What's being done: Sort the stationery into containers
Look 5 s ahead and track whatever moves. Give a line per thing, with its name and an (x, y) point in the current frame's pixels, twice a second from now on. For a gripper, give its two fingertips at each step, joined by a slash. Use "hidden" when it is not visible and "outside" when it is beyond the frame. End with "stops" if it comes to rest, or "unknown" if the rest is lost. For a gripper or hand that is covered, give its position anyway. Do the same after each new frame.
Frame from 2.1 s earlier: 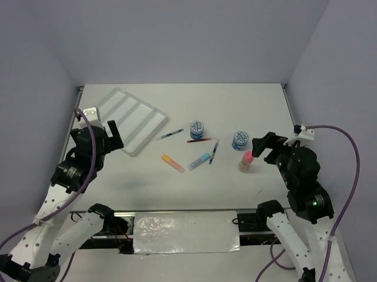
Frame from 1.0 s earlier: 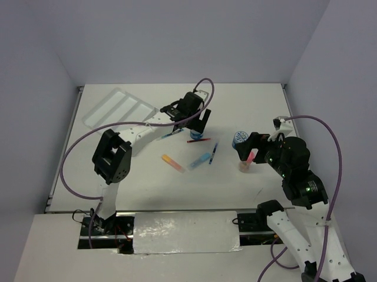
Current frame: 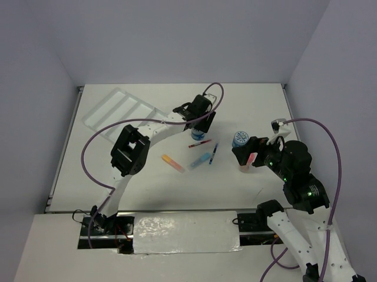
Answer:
blue jar with patterned lid: (199, 131) (192, 119) (108, 83) (114, 81) (116, 90) (115, 95) stops
robot's left gripper: (194, 122)/(207, 128) (185, 108)/(199, 113) (98, 79)/(112, 73) (103, 77)/(116, 72) (105, 86)/(117, 81) (102, 89)/(119, 83) (191, 73)/(208, 80) (227, 111)/(241, 123) (236, 125)/(249, 138) (234, 132)/(245, 145) (236, 132)/(245, 142)
robot's right gripper: (233, 148)/(252, 146) (233, 147)/(252, 144) (230, 151)/(247, 147) (229, 152)/(246, 148) (228, 152)/(245, 148) (227, 153)/(244, 148) (240, 148)/(258, 145) (248, 156)/(267, 153) (247, 160)/(265, 155) stops

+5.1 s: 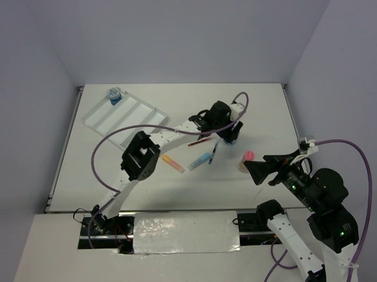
blue jar with patterned lid: (231, 135) (116, 78) (92, 97) (100, 107) (100, 107) (100, 107) (100, 107) (100, 107) (100, 107) (100, 107) hidden
robot's left gripper: (226, 126)/(236, 135) (90, 76)/(103, 67) (85, 98)/(96, 89) (90, 107)/(101, 98) (89, 100)/(105, 90) (175, 100)/(187, 110) (169, 121)/(178, 129) (168, 131)/(174, 137) (171, 133)/(171, 133) (123, 90)/(123, 90) (121, 101)/(121, 101)
robot's right gripper: (246, 161)/(264, 156) (241, 164)/(258, 159) (237, 162)/(255, 157) (236, 161)/(255, 155) (236, 161)/(254, 155) (234, 161)/(250, 155) (234, 163)/(251, 156) (235, 165)/(252, 157) stops

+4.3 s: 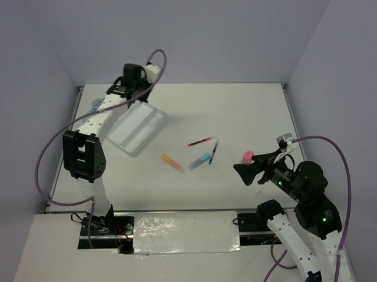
red pen: (201, 141) (201, 141) (201, 141) (201, 141) (201, 141) (201, 141) (198, 137) (186, 129) (136, 109) (119, 105) (122, 109)
robot's left gripper: (147, 95)/(147, 95) (124, 102)/(124, 102) (114, 101)/(123, 103) (137, 96)/(153, 103) (190, 127)/(197, 138) (192, 134)/(198, 143) (200, 140)/(201, 141) (183, 124)/(183, 124) (129, 101)/(129, 101) (118, 103)/(118, 103) (109, 101)/(127, 104)

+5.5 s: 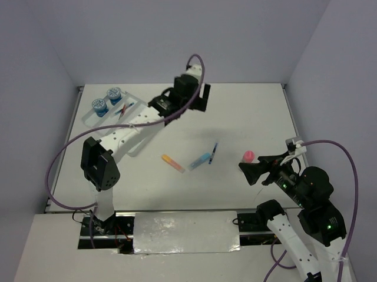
dark blue pen: (214, 152) (214, 152) (214, 152) hidden hidden hidden (118, 108) (113, 109) (117, 110) (121, 110) (123, 110)
robot's left gripper: (184, 95)/(203, 100) (202, 139)/(216, 146) (208, 145)/(218, 151) (214, 151)/(216, 153) (223, 137)/(225, 139) (141, 90)/(143, 92) (123, 103)/(125, 105) (115, 105)/(121, 109) (116, 83)/(134, 90) (161, 121)/(178, 112) (165, 157)/(181, 147)

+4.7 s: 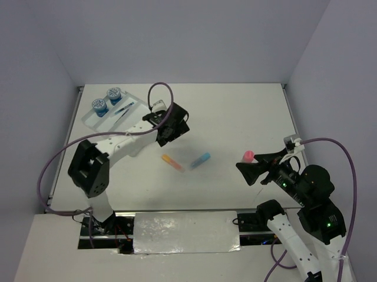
orange highlighter: (173, 163) (173, 163) (172, 160) hidden hidden hidden (135, 123) stops
robot's left gripper: (166, 141)/(183, 130) (165, 161)/(180, 152) (167, 164)/(172, 161) (160, 115)/(166, 117) (135, 105)/(140, 109) (131, 115)/(137, 119) (128, 106)/(144, 114) (190, 133)/(203, 147) (196, 160)/(205, 170) (196, 158)/(198, 162) (145, 110)/(149, 113)
robot's right gripper: (238, 163)/(254, 155) (239, 165)/(256, 157) (238, 164)/(254, 157) (238, 167)/(254, 159) (239, 169)/(256, 160) (239, 172)/(256, 162) (239, 171)/(256, 162) (238, 172)/(254, 163) (236, 172)/(252, 164) stops

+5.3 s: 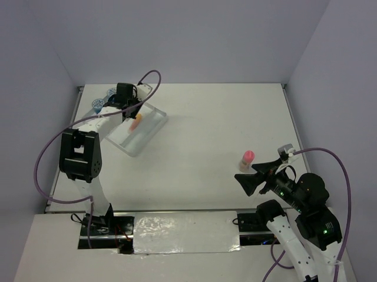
clear bottle with pink cap: (246, 162) (246, 162) (246, 162) (245, 161) (237, 159) (215, 155) (214, 155) (193, 137) (156, 121) (148, 122) (150, 128)
robot's left gripper: (132, 109)/(136, 112) (127, 109)/(143, 117) (124, 93)/(144, 94) (145, 129)/(161, 135) (159, 133)/(174, 142) (197, 143)/(207, 161) (208, 156)/(213, 168) (183, 131)/(191, 141) (133, 115)/(144, 121) (139, 127)/(149, 133) (136, 121)/(152, 130)
robot's right gripper: (236, 174)/(252, 165) (235, 172)/(251, 164) (243, 149)/(264, 154) (241, 148)/(257, 153) (236, 149)/(246, 152) (212, 145)/(218, 145) (208, 146)/(213, 145) (228, 134)/(239, 139) (231, 140)/(242, 142) (229, 142)/(241, 144) (229, 142)/(241, 144)

